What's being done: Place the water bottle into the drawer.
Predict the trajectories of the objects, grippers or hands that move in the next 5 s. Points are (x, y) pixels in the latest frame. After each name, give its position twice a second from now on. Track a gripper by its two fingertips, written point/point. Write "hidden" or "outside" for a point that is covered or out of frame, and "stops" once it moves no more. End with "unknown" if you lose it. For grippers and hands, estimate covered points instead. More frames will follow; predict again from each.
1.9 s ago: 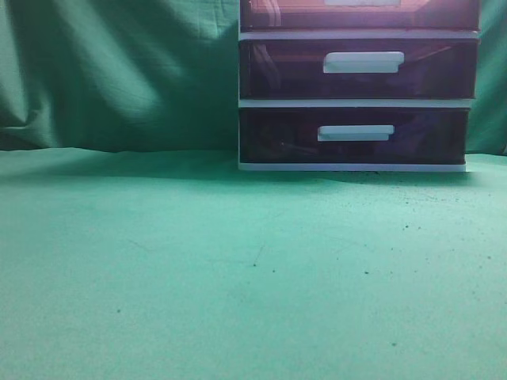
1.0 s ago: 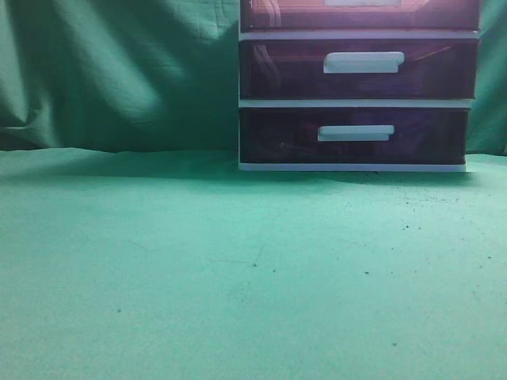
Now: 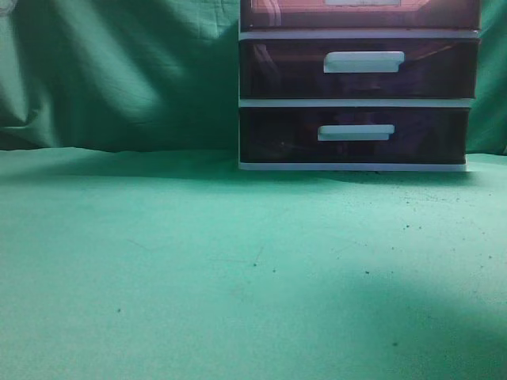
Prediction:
clear water bottle: (6, 6) (6, 7) (6, 7) (6, 7) hidden hidden hidden hidden hidden hidden (325, 7)
right gripper: outside outside (397, 26)/(369, 1) (403, 32)/(374, 2) (425, 28)/(407, 2) (447, 24)/(440, 2) (456, 23)/(452, 2) stops

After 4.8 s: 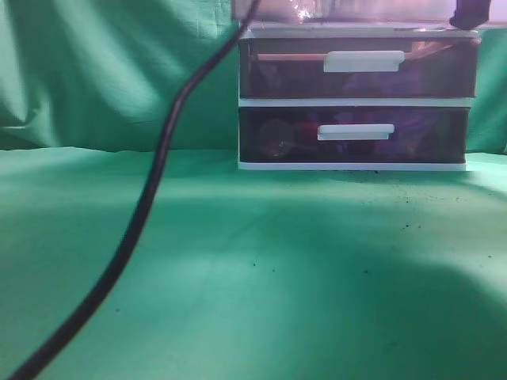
clear water bottle: (307, 6) (352, 9) (370, 8) (359, 11) (351, 15) stops
right gripper: (455, 25)/(454, 2) (455, 26)/(453, 3) (451, 16)/(447, 2) (428, 21)/(424, 2) (403, 29)/(389, 2) (389, 35)/(357, 11) (385, 40)/(349, 28) outside outside outside outside

